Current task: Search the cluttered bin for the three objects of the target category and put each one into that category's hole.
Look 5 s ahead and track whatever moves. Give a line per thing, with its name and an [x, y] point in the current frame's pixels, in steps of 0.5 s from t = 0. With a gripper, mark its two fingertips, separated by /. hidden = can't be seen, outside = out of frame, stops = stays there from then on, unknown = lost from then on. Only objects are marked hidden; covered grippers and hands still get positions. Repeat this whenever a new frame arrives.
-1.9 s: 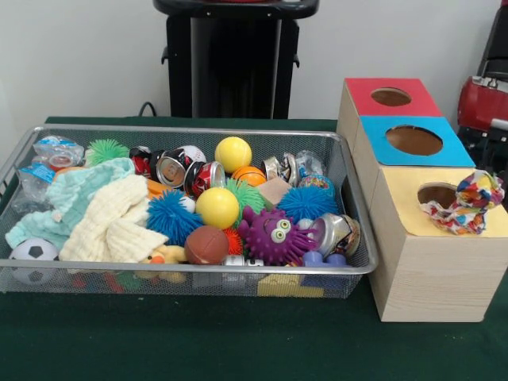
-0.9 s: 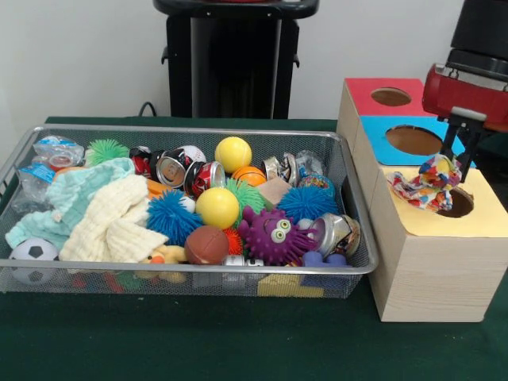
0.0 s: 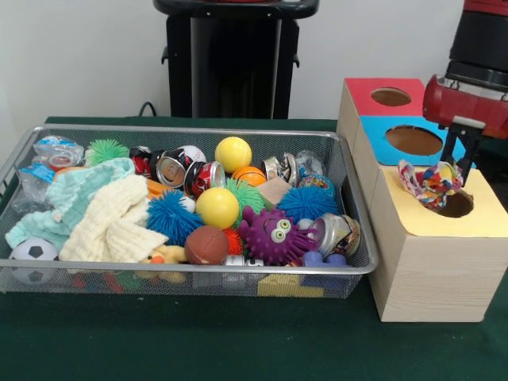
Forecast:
multicolored patterned cloth: [432, 183] [436, 199] hidden hidden hidden hidden hidden hidden hidden hidden hidden
gripper: [444, 183]/[444, 183] [438, 209]/[438, 209] [437, 229]/[436, 229] [448, 234]/[423, 228] [447, 234]/[422, 228] [444, 226]/[444, 226] [444, 225]/[444, 225] [454, 225]/[430, 219] [454, 225]/[429, 220] [452, 225]/[427, 219] [455, 209]/[426, 202]

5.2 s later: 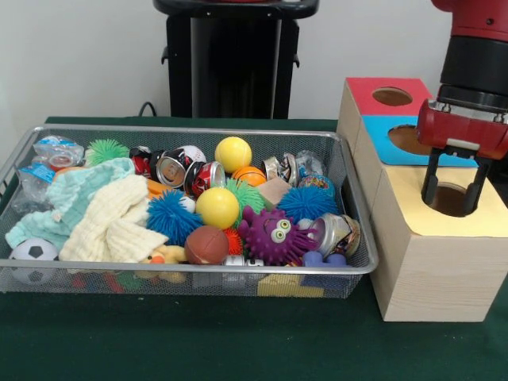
gripper: [456, 208]/[427, 202] [456, 207]/[427, 201] [457, 202]/[428, 196] [456, 187]/[426, 181] [442, 183]/[429, 180] [451, 172]/[451, 172] [456, 166]/[456, 166] [440, 169]/[440, 169] [384, 173]/[384, 173] [343, 180]/[343, 180] [336, 187]/[336, 187]

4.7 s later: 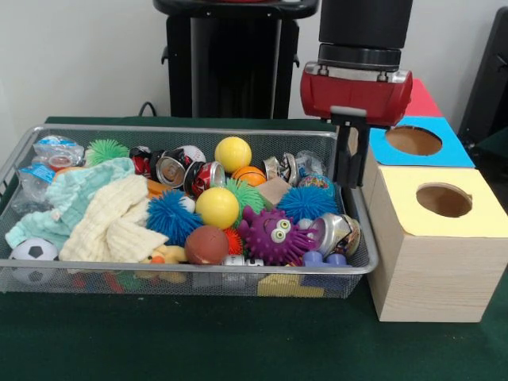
gripper: [341, 184]/[341, 184] [330, 185]/[330, 185] [299, 181]/[299, 181] [227, 201]/[227, 201] [174, 201]/[174, 201] [152, 214]/[152, 214] [125, 226]/[125, 226] [100, 225]/[100, 225] [94, 241]/[94, 241] [120, 277]/[120, 277] [141, 286]/[141, 286]

